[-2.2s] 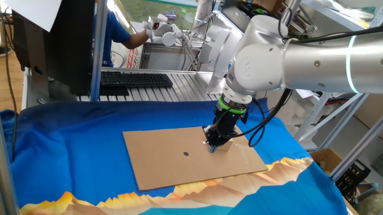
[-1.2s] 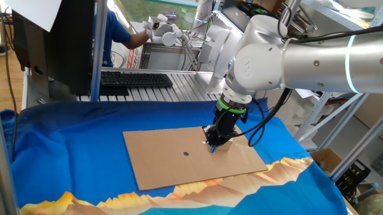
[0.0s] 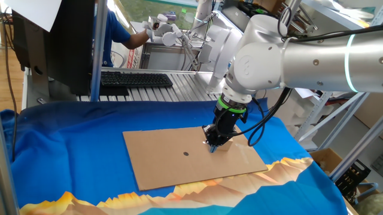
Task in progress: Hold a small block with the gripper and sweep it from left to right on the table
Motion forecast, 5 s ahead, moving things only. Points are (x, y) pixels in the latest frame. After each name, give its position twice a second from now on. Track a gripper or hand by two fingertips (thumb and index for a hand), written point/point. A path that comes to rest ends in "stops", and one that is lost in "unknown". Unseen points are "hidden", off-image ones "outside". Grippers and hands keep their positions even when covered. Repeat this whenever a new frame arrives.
black robot gripper: (210, 152)/(212, 152) (210, 152)/(212, 152) (210, 152)/(212, 152) (210, 152)/(212, 152) (210, 151)/(212, 152) (208, 146)/(210, 147) (205, 138)/(208, 139) (204, 134)/(207, 135) (204, 130)/(207, 131) stops
operator's hand: (154, 28)/(157, 24) (154, 28)/(157, 24) (154, 28)/(157, 24) (154, 28)/(157, 24) (154, 28)/(157, 24) (153, 26)/(157, 22) (152, 23)/(156, 19) stops

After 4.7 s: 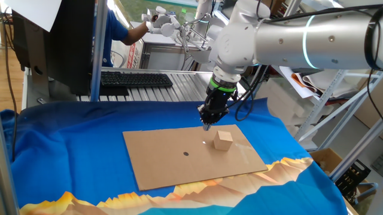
black robot gripper: (205, 130)/(207, 130) (204, 131)/(206, 131) (206, 127)/(208, 127) (206, 125)/(208, 125) (206, 125)/(208, 125) (206, 125)/(208, 125) (206, 125)/(208, 126) (206, 125)/(208, 126) (208, 120)/(210, 120) (212, 113)/(214, 114) (214, 113)/(215, 113)
operator's hand: (153, 20)/(156, 17) (153, 20)/(156, 17) (154, 19)/(157, 15) (154, 19)/(158, 15) (152, 22)/(155, 18) (151, 31)/(155, 27) (150, 35)/(154, 30) (150, 35)/(153, 30) (154, 33)/(158, 29) (158, 31)/(162, 28) (148, 27)/(152, 23)

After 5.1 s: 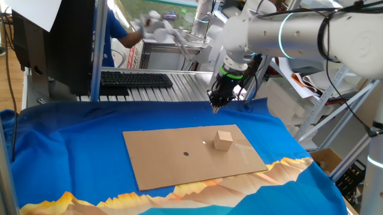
black robot gripper: (214, 113)/(215, 113) (213, 112)/(214, 112) (214, 111)/(215, 112) (217, 110)/(218, 110) (230, 116)/(232, 117) (238, 122)/(240, 123) (240, 124)/(241, 124) stops
operator's hand: (145, 26)/(149, 21) (137, 19)/(140, 15) (138, 18)/(141, 14) (142, 17)/(145, 13) (151, 23)/(155, 20) (157, 28)/(161, 24) (159, 30)/(163, 26) (159, 30)/(163, 27) (159, 26)/(163, 22) (160, 21)/(163, 18) (160, 18)/(164, 14)

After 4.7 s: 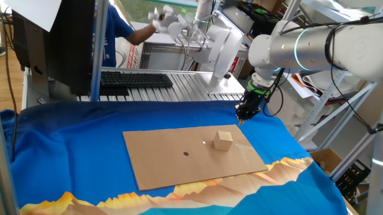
black robot gripper: (239, 125)/(241, 125) (239, 127)/(240, 127) (238, 128)/(240, 129) (237, 129)/(239, 130) (237, 130)/(239, 131) (236, 131)/(238, 131) (234, 131)/(236, 131) (232, 131)/(233, 131) (229, 131)/(233, 131) (225, 130)/(234, 131) (222, 129)/(236, 131)
operator's hand: (160, 20)/(163, 16) (160, 16)/(164, 13) (160, 13)/(164, 10) (160, 12)/(164, 9) (160, 13)/(164, 9) (160, 13)/(163, 10) (158, 13)/(162, 10) (157, 14)/(160, 10) (155, 14)/(159, 10) stops

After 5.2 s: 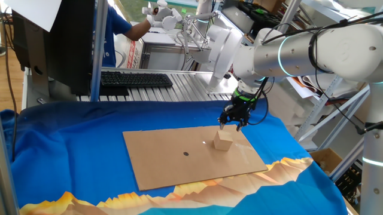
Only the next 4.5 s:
black robot gripper: (221, 129)/(238, 131) (219, 129)/(237, 131) (217, 130)/(235, 132) (216, 132)/(234, 134) (215, 133)/(233, 135) (215, 134)/(233, 136) (214, 135)/(232, 137) (214, 136)/(232, 138) stops
operator's hand: (153, 14)/(157, 10) (153, 14)/(156, 10) (151, 15)/(155, 11) (150, 16)/(154, 12) (150, 17)/(153, 13) (149, 18)/(153, 14) (149, 19)/(153, 16) stops

